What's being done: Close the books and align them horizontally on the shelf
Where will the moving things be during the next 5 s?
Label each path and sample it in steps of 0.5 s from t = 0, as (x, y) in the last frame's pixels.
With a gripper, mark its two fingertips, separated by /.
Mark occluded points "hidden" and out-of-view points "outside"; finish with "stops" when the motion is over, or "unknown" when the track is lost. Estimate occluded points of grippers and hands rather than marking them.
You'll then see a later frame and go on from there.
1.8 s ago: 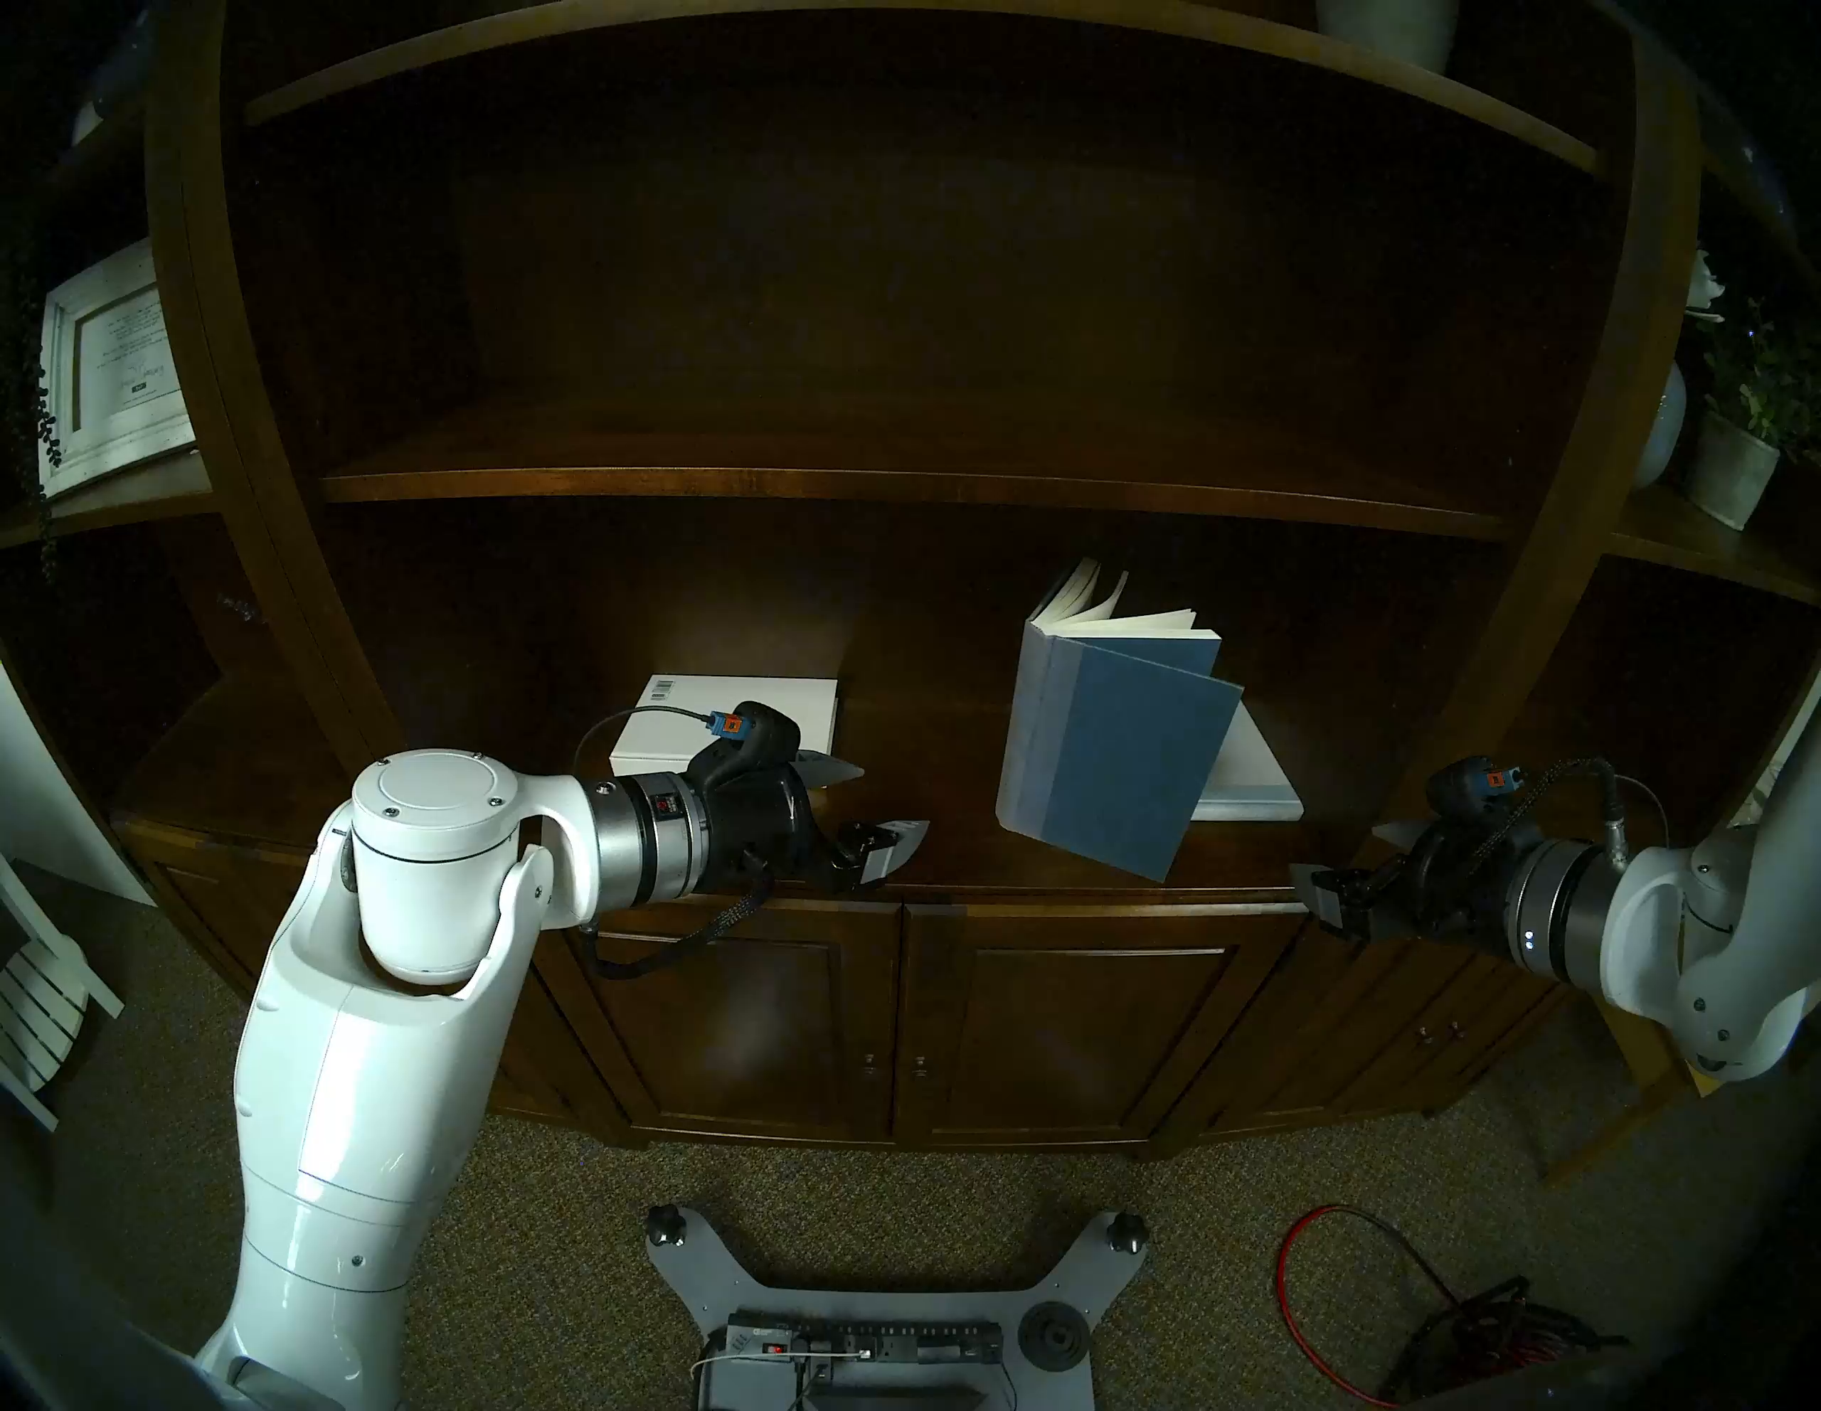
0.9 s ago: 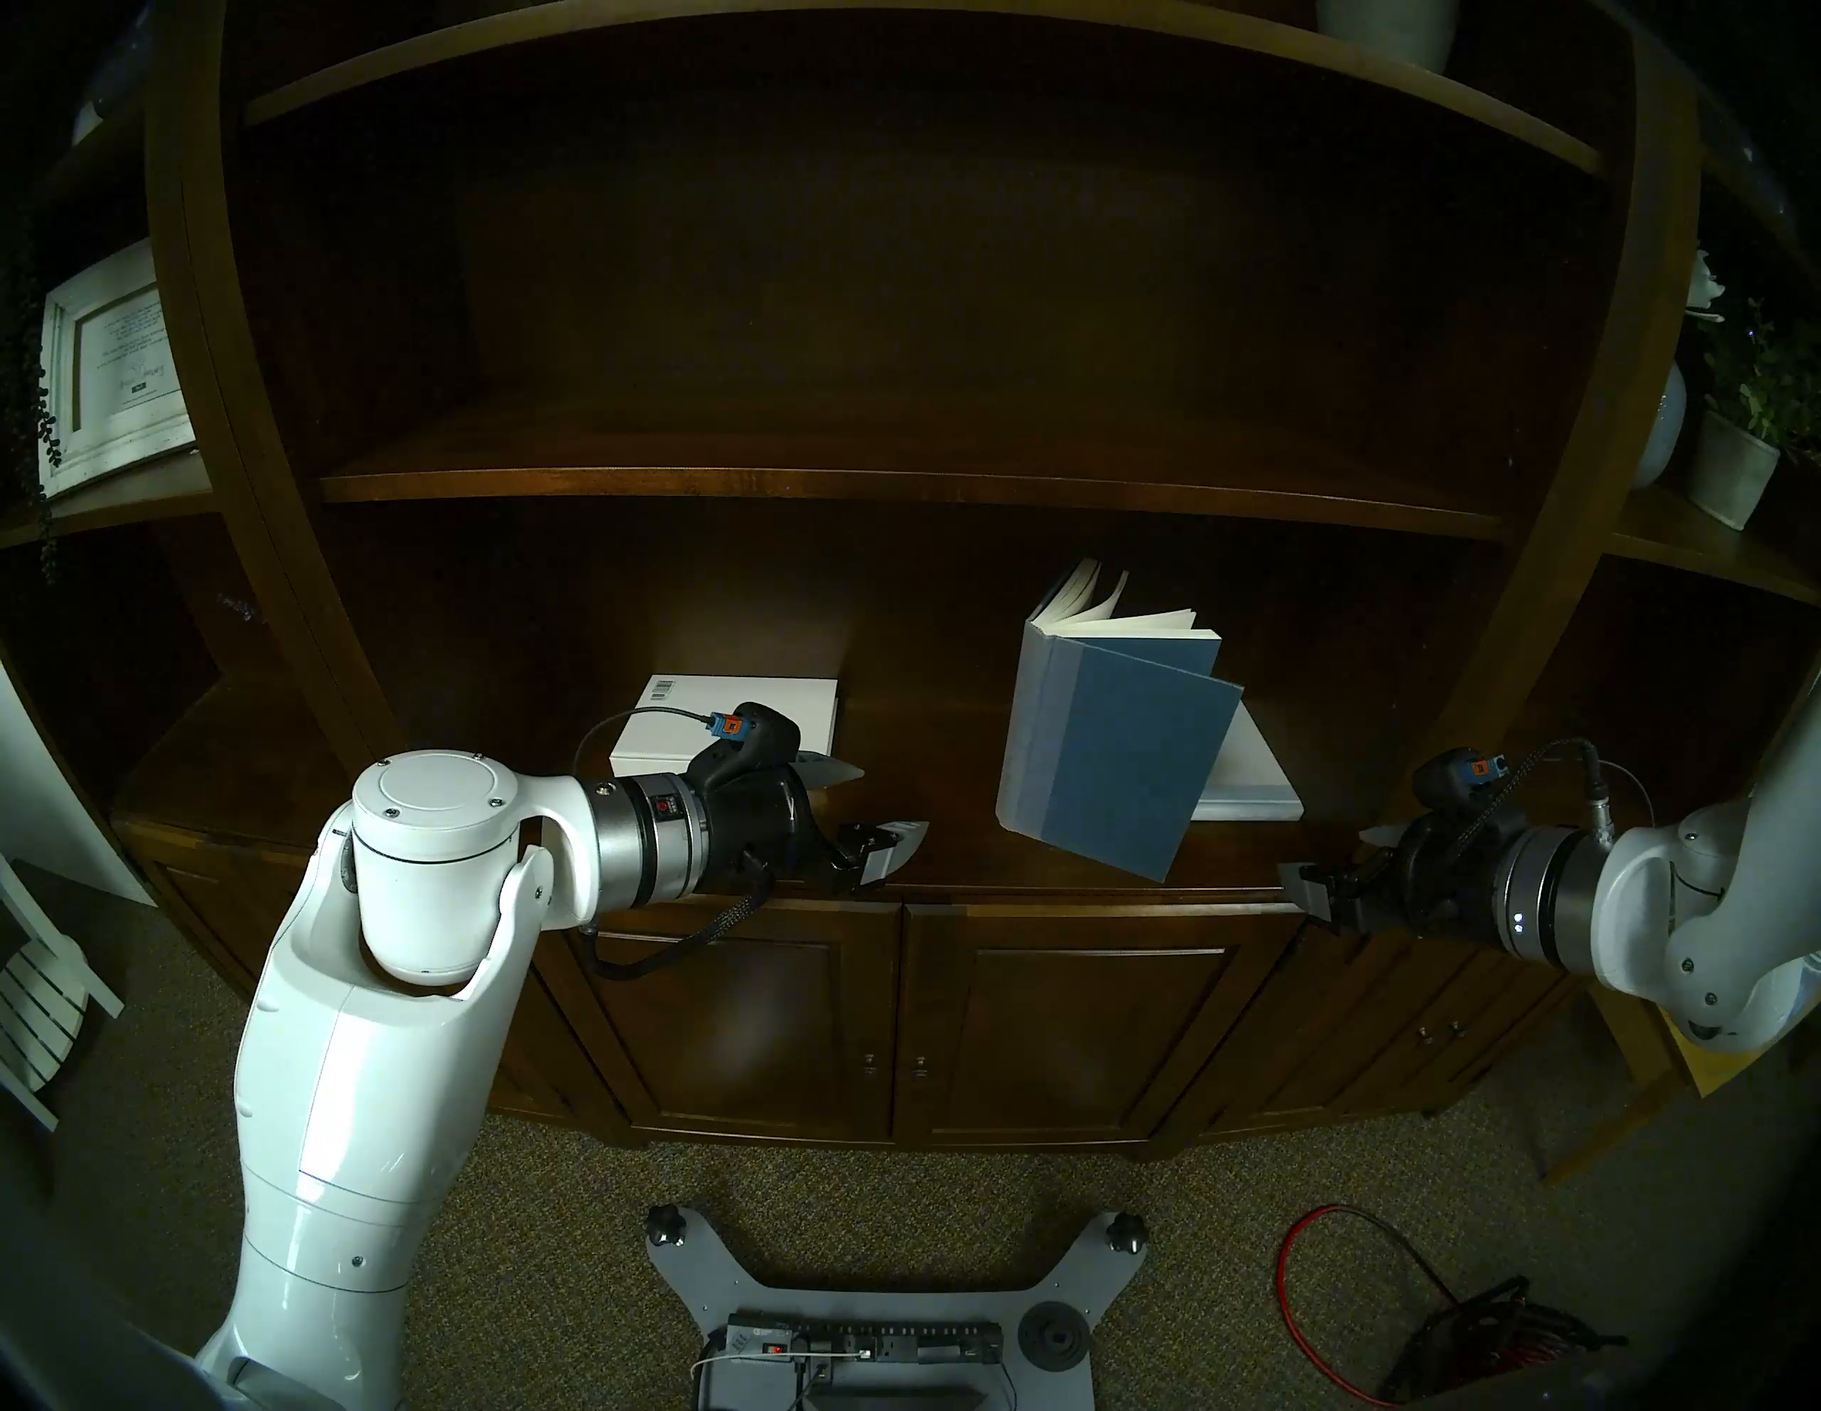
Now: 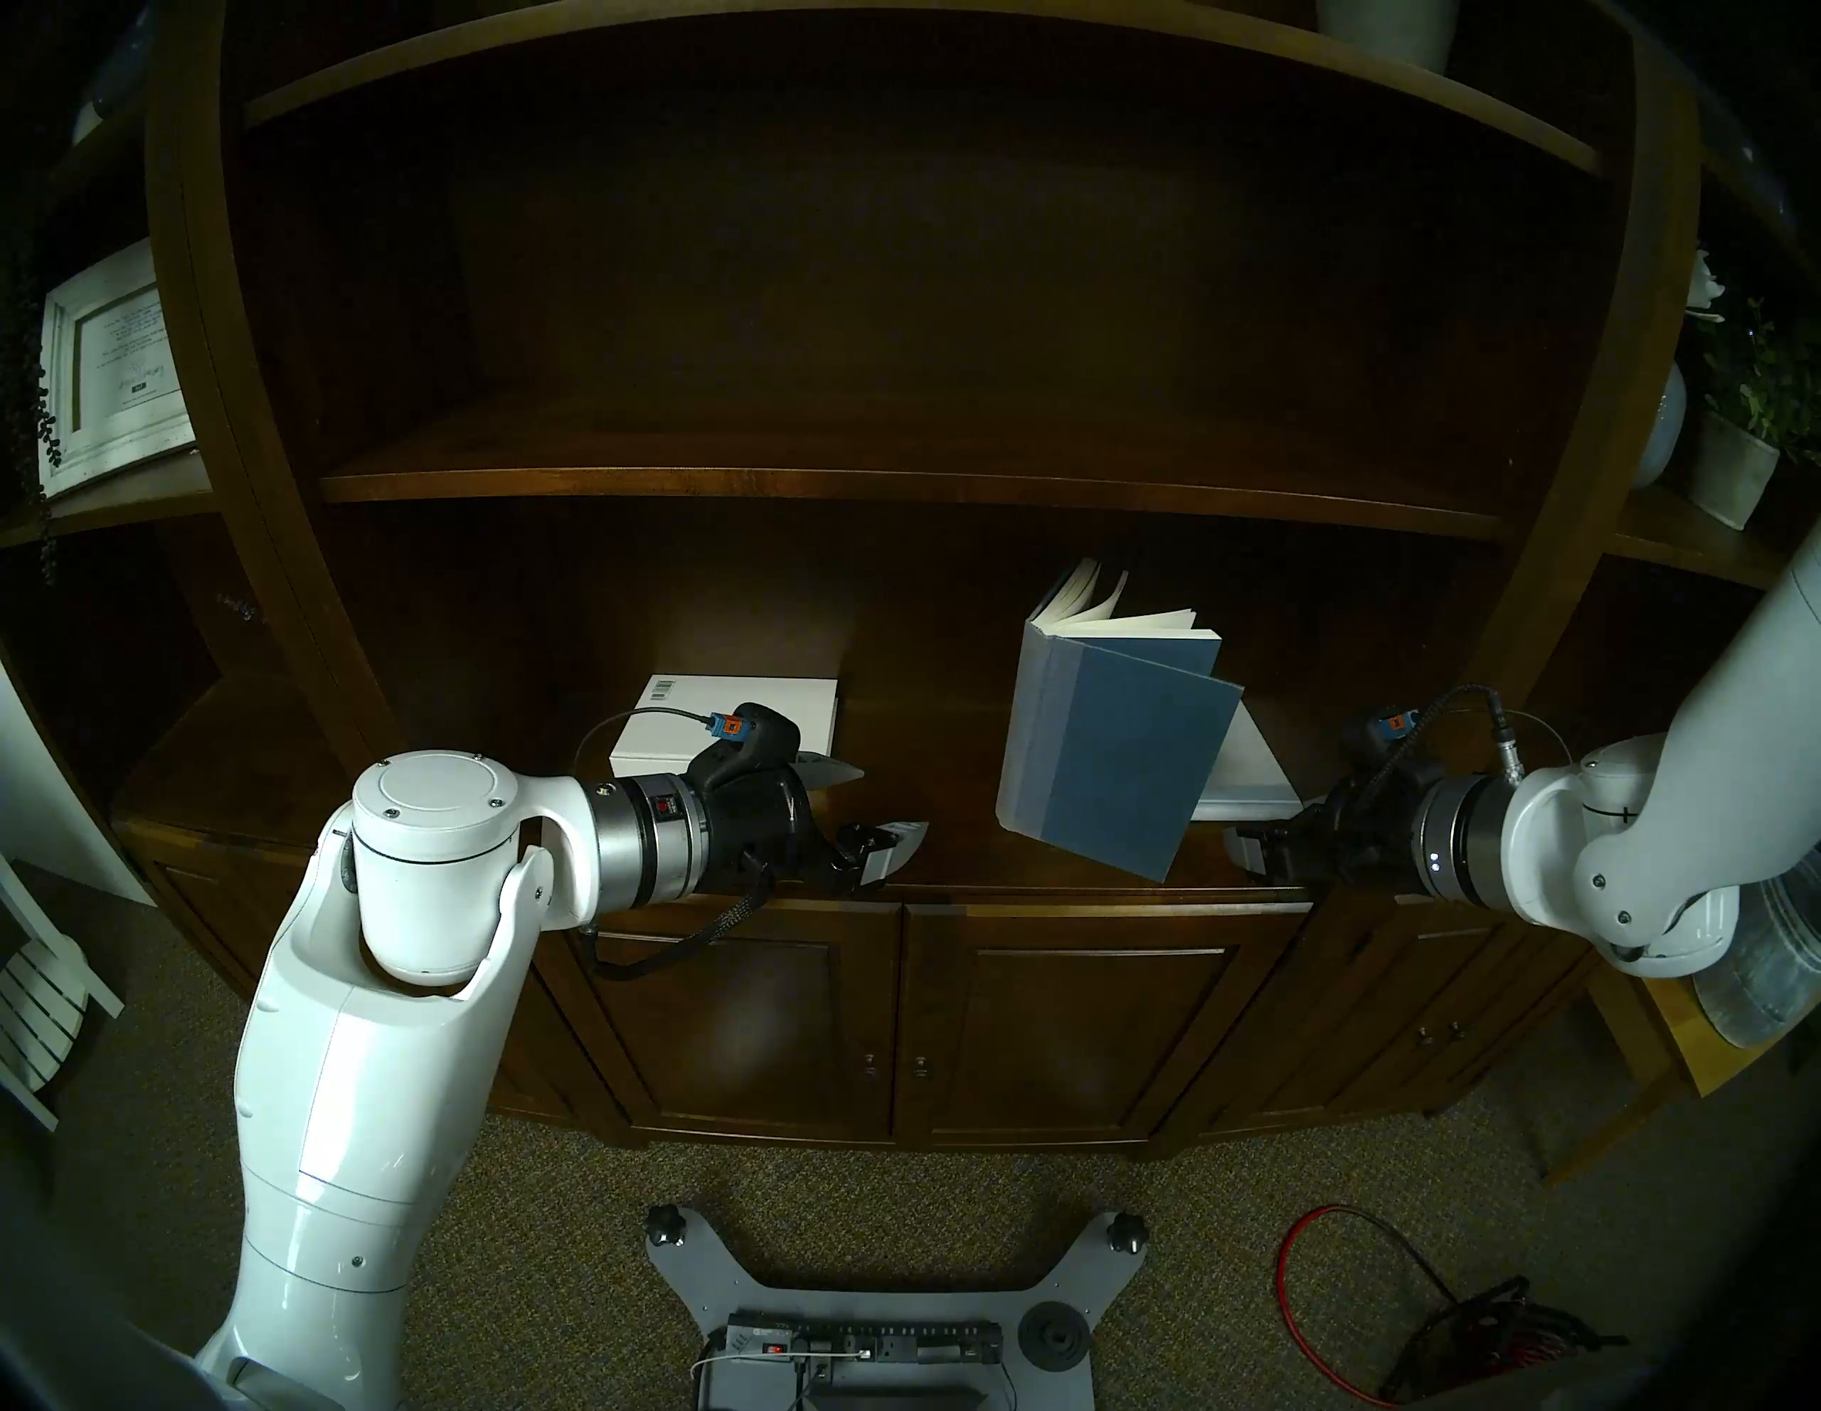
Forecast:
blue hardcover book: (1112, 734) (1112, 734) (1112, 734) (1112, 734) (1112, 734) (1112, 734) (1110, 732) (1101, 724) (1083, 717) (1057, 711) (1029, 705)
robot's right gripper: (1339, 812)/(1258, 840) (1304, 809)/(1221, 835) (1284, 797)/(1200, 823) (1264, 800)/(1181, 826) (1283, 809)/(1203, 837) (1324, 810)/(1243, 835) (1318, 769)/(1235, 788) (1299, 770)/(1217, 789) (1274, 763)/(1193, 782) (1244, 755)/(1164, 774) (1190, 743)/(1111, 762)

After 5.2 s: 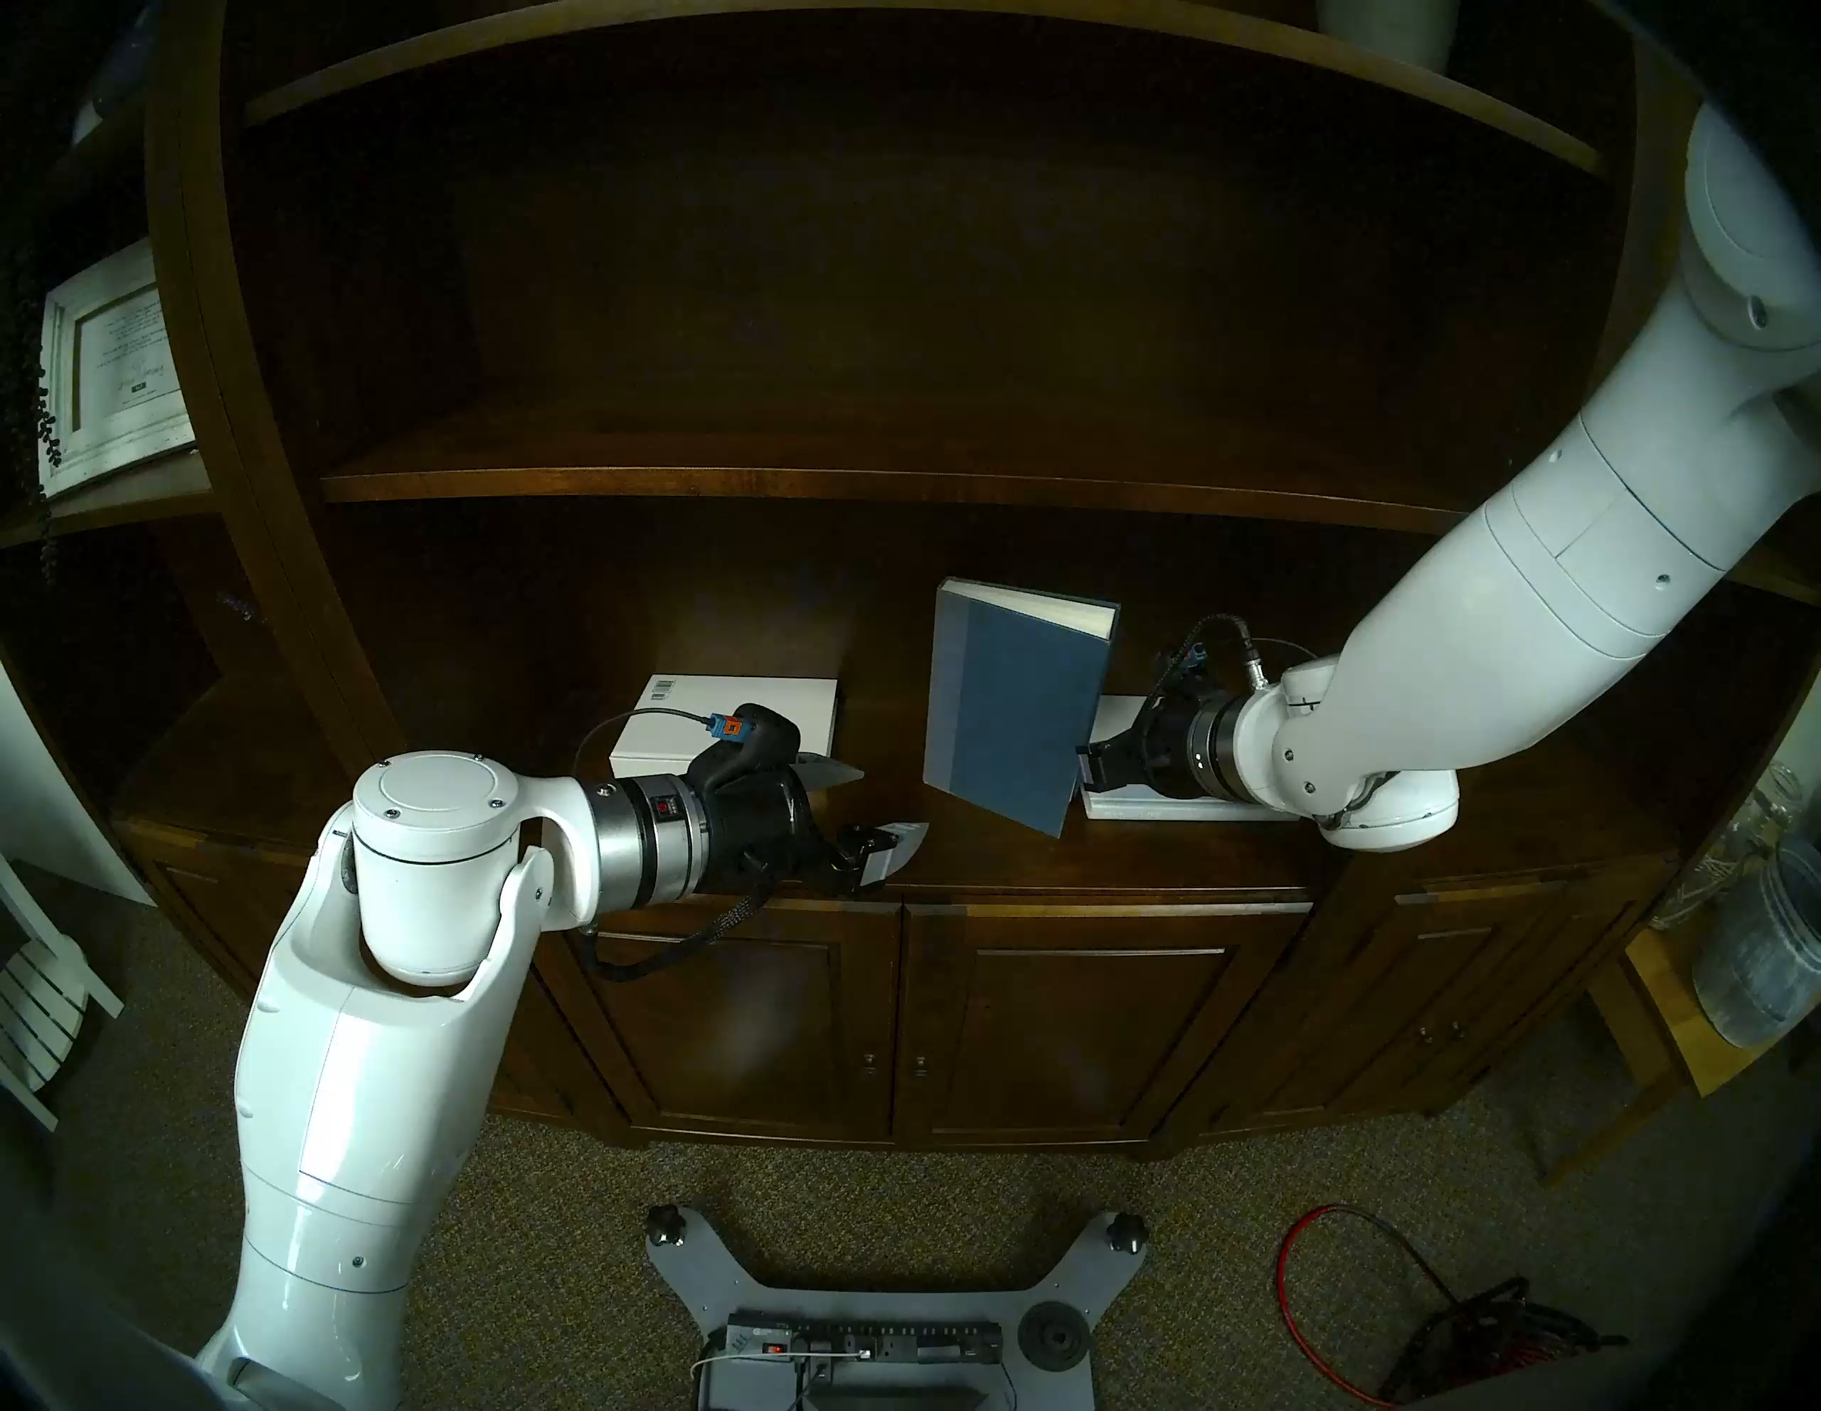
robot's right gripper: (1179, 741)/(1101, 761) (1171, 742)/(1094, 762) (1200, 760)/(1121, 781) (1282, 808)/(1201, 832) (1262, 794)/(1184, 820) (1213, 732)/(1137, 760) (1193, 684)/(1117, 709) (1182, 669)/(1107, 692) (1176, 665)/(1103, 686) (1166, 636)/(1089, 653) (1166, 642)/(1088, 658)

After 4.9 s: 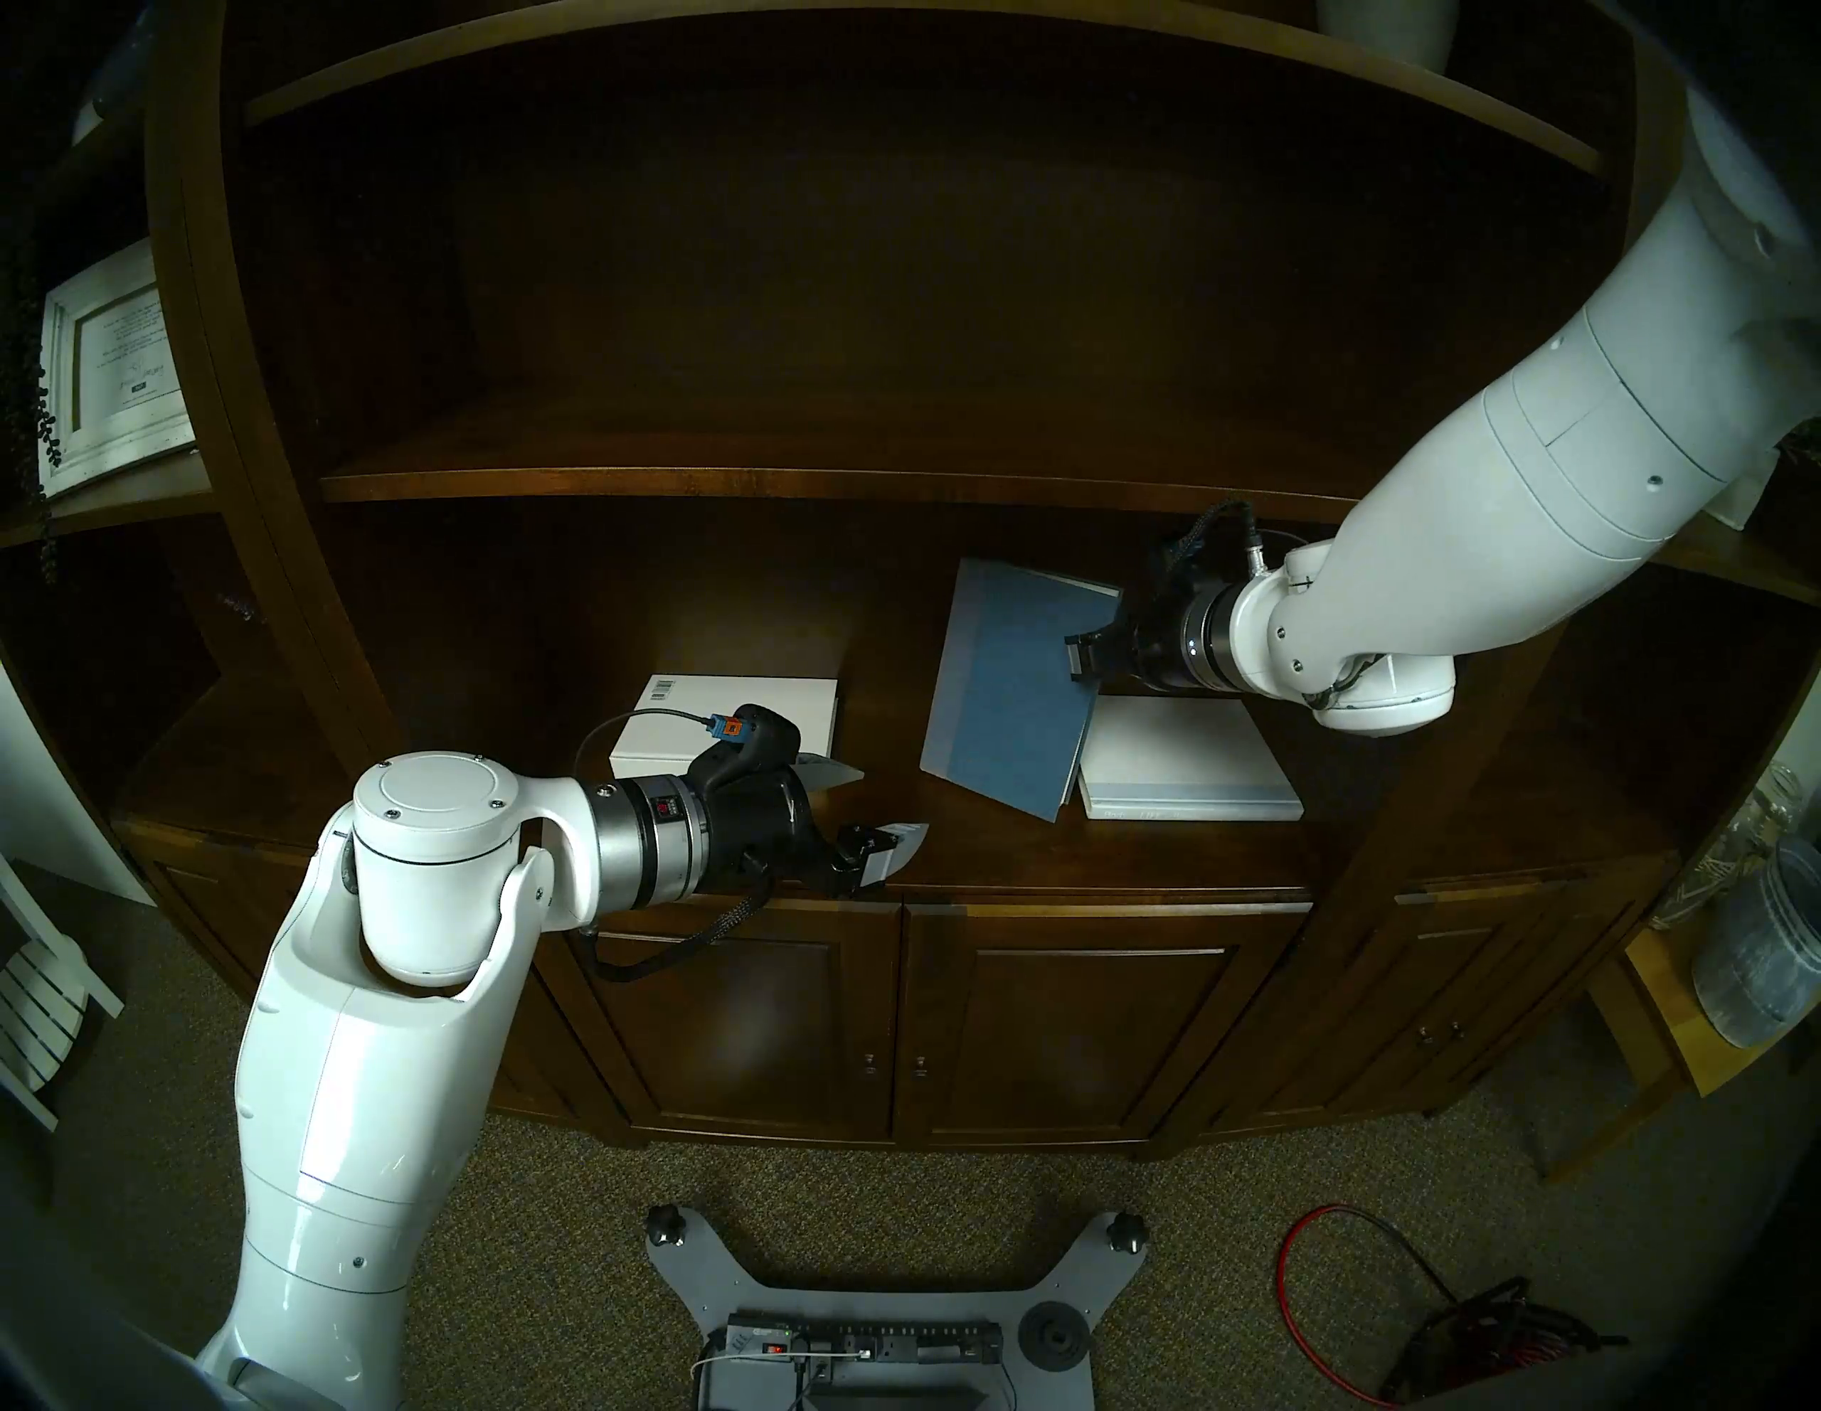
blue hardcover book: (1021, 686) (999, 771) stops
robot's left gripper: (821, 776)/(883, 832) (821, 776)/(883, 832) (821, 776)/(883, 832) (821, 776)/(883, 832) (821, 776)/(883, 832) (821, 776)/(883, 832) (840, 778)/(901, 833) (832, 759)/(894, 805) (849, 728)/(914, 766) (899, 725)/(964, 758) (943, 740)/(1007, 772)
robot's right gripper: (1168, 637)/(1089, 653) (1161, 660)/(1084, 678) (1160, 742)/(1085, 764) (1162, 799)/(1084, 828) (1128, 790)/(1048, 823) (1173, 834)/(1096, 872) stops

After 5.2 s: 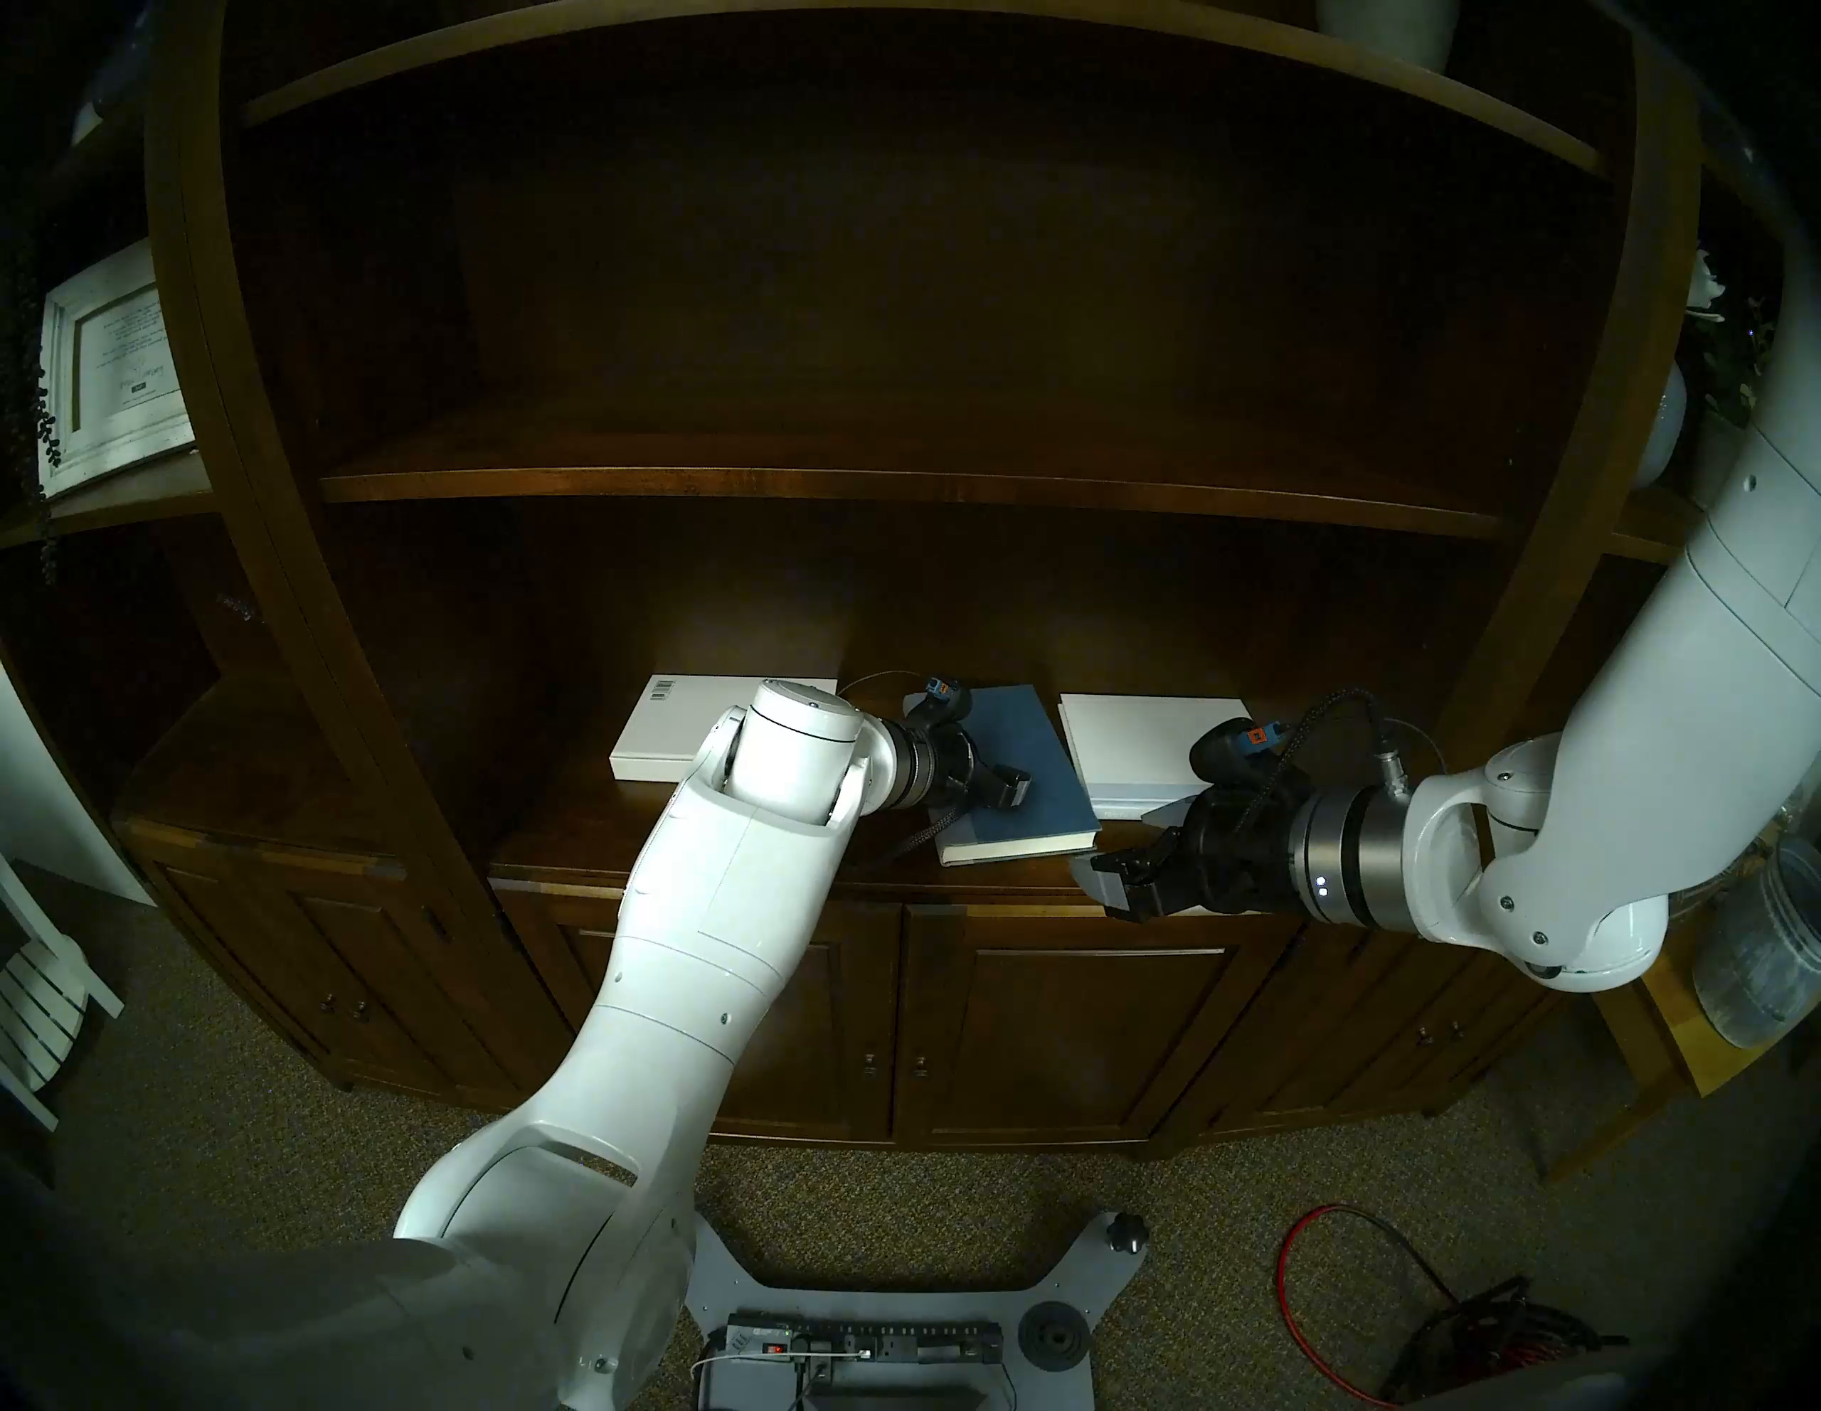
blue hardcover book: (999, 771) (999, 771) (999, 771) (999, 771) (999, 771) (995, 778) (995, 790) (998, 803) (995, 807) stops
robot's left gripper: (947, 746)/(1012, 778) (928, 729)/(990, 756) (922, 715)/(982, 739) (934, 702)/(991, 732) (929, 699)/(976, 741) (914, 710)/(959, 753) (900, 728)/(947, 768) (898, 742)/(944, 787) (890, 750)/(936, 797) (887, 751)/(932, 798) (875, 748)/(921, 792)

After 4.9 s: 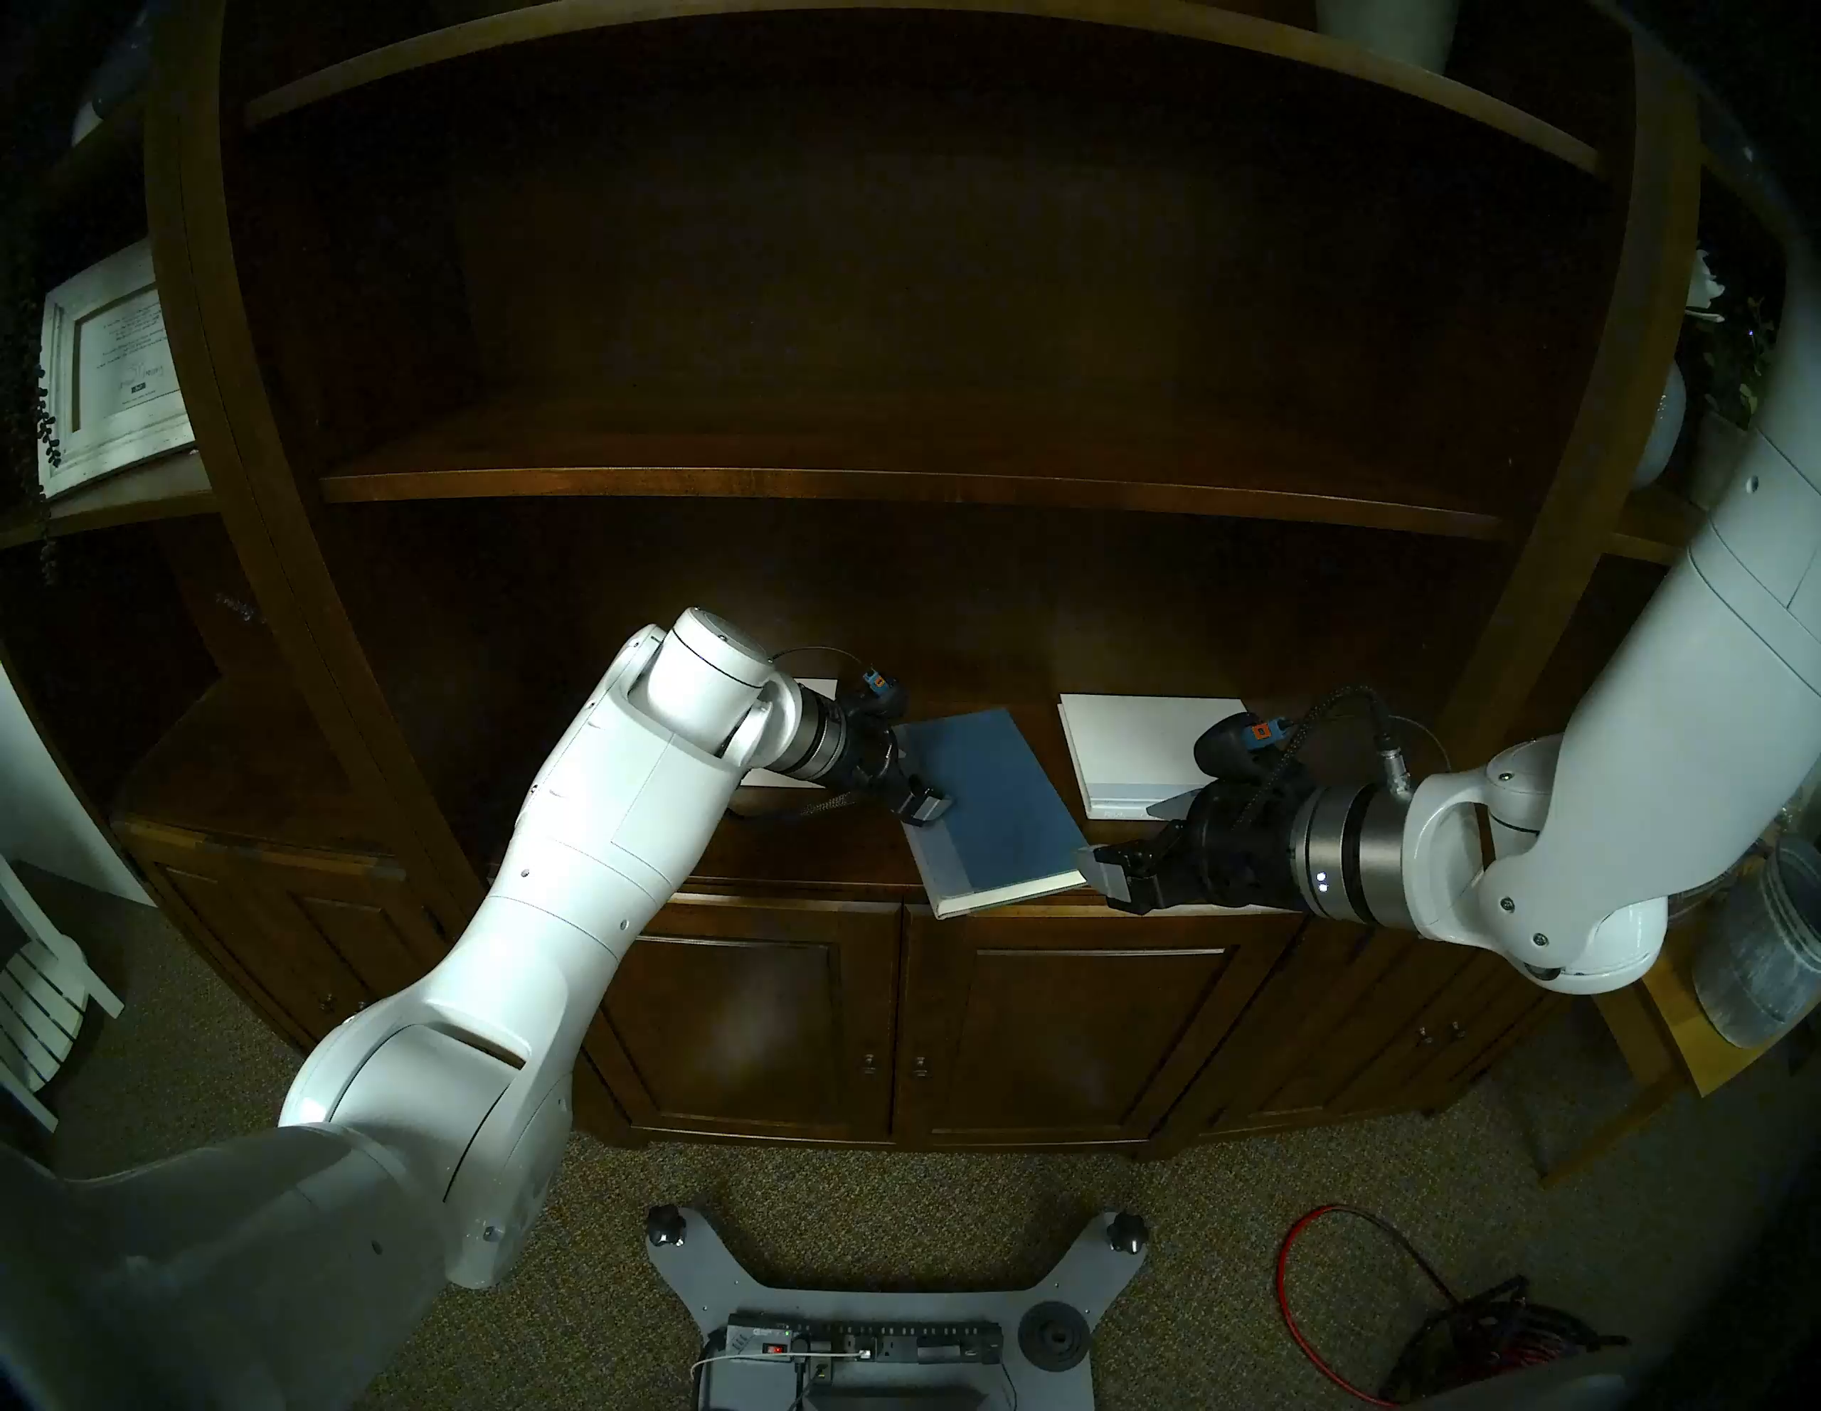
robot's left gripper: (880, 748)/(926, 794) (854, 755)/(904, 794) (853, 758)/(906, 796) (867, 718)/(923, 752) (852, 716)/(911, 751) (845, 701)/(907, 726) (834, 678)/(899, 693) (835, 683)/(900, 697) (843, 695)/(907, 707) (836, 694)/(899, 705) (790, 678)/(852, 689)

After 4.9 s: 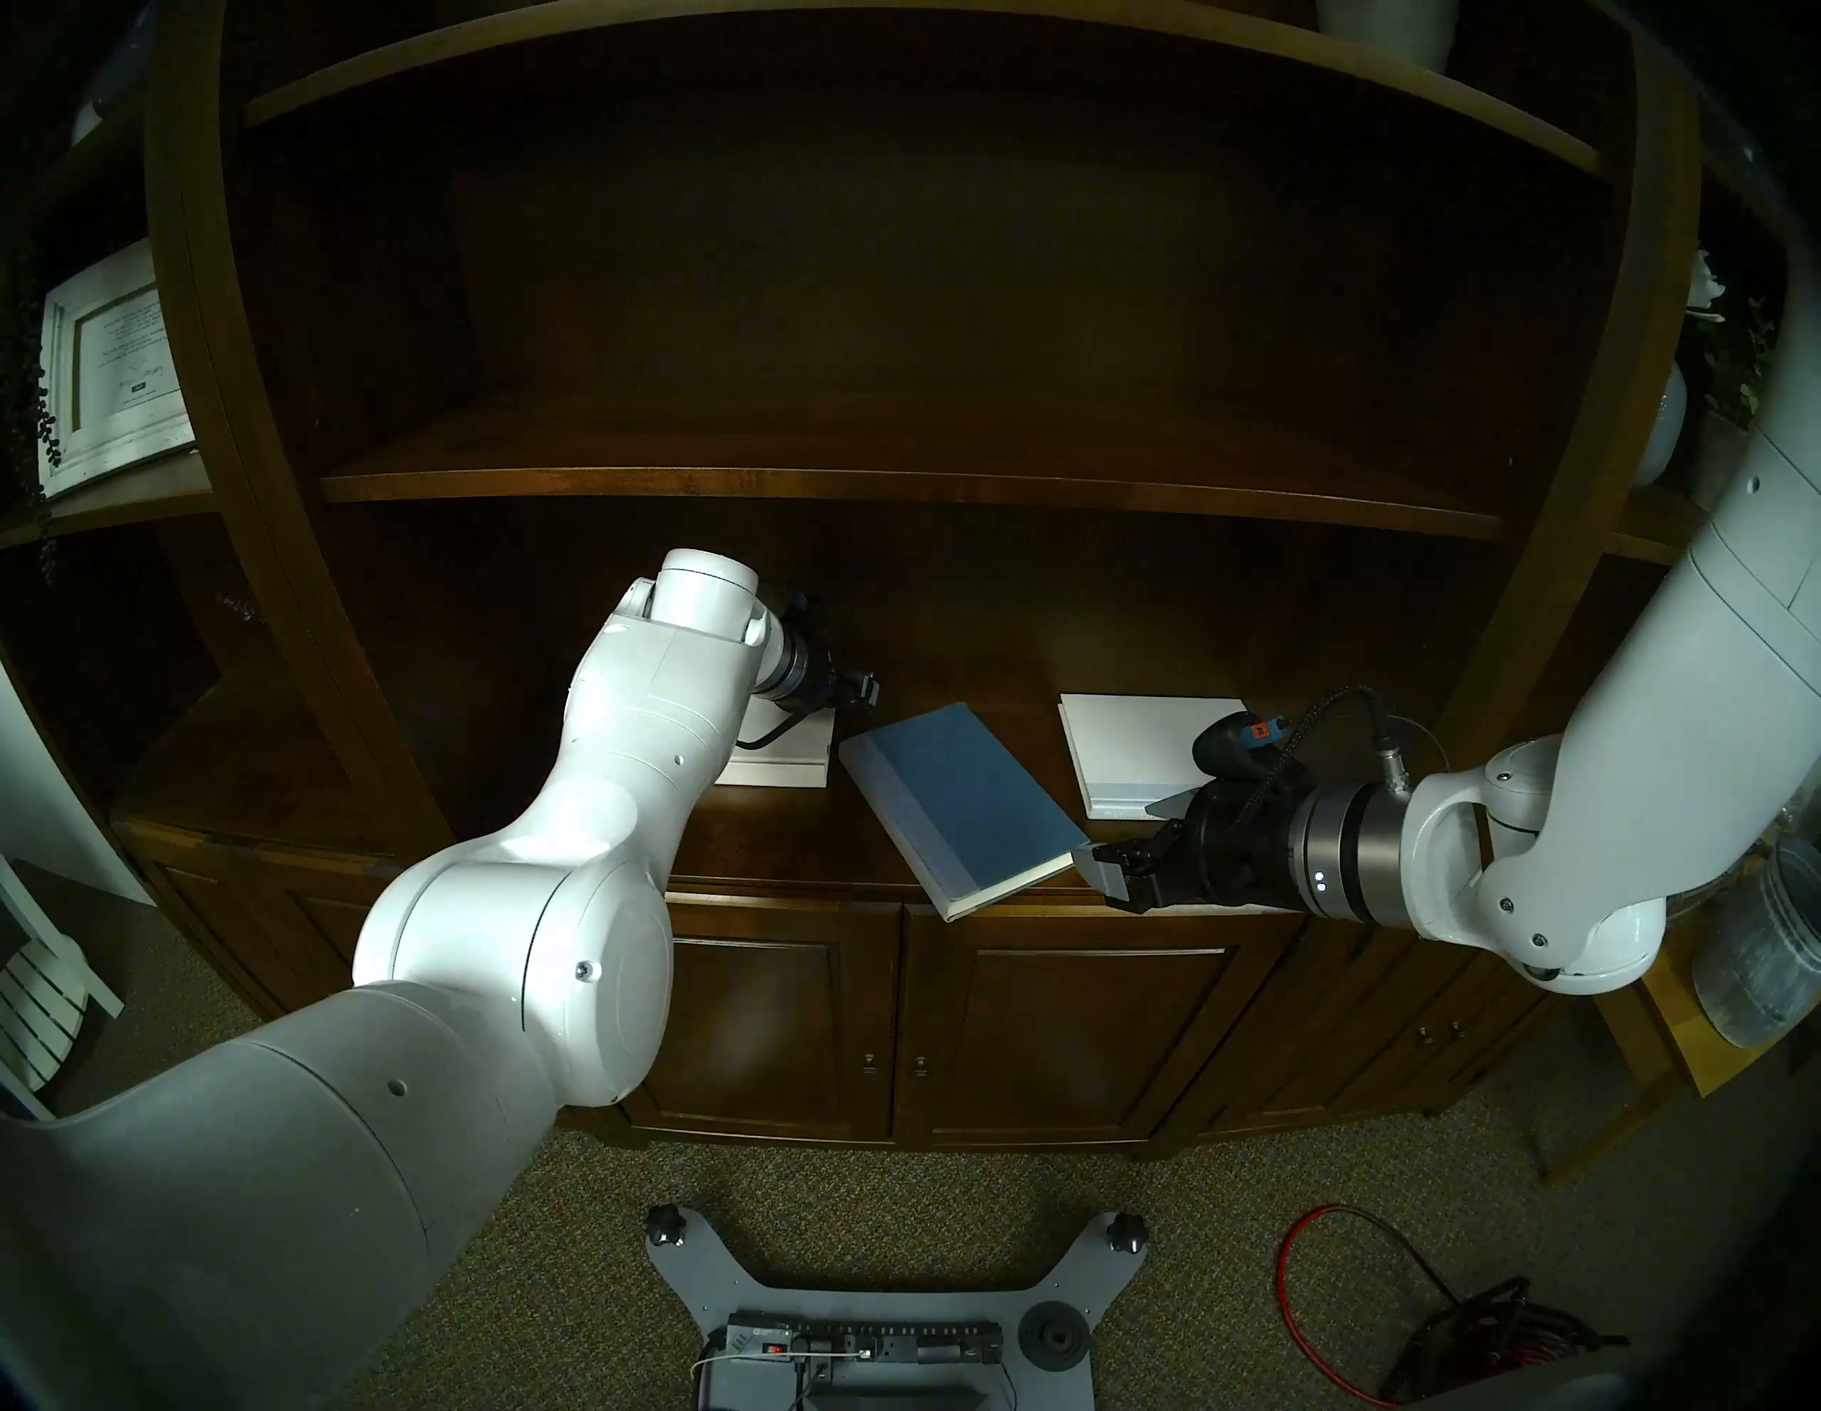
robot's left gripper: (798, 679)/(860, 690) (780, 677)/(840, 693) (774, 680)/(835, 702) (760, 678)/(821, 701) (732, 674)/(792, 695) (767, 672)/(823, 687) (808, 676)/(860, 694) (793, 673)/(842, 698) (713, 638)/(760, 667) (693, 687)/(737, 724) (685, 727)/(728, 771)

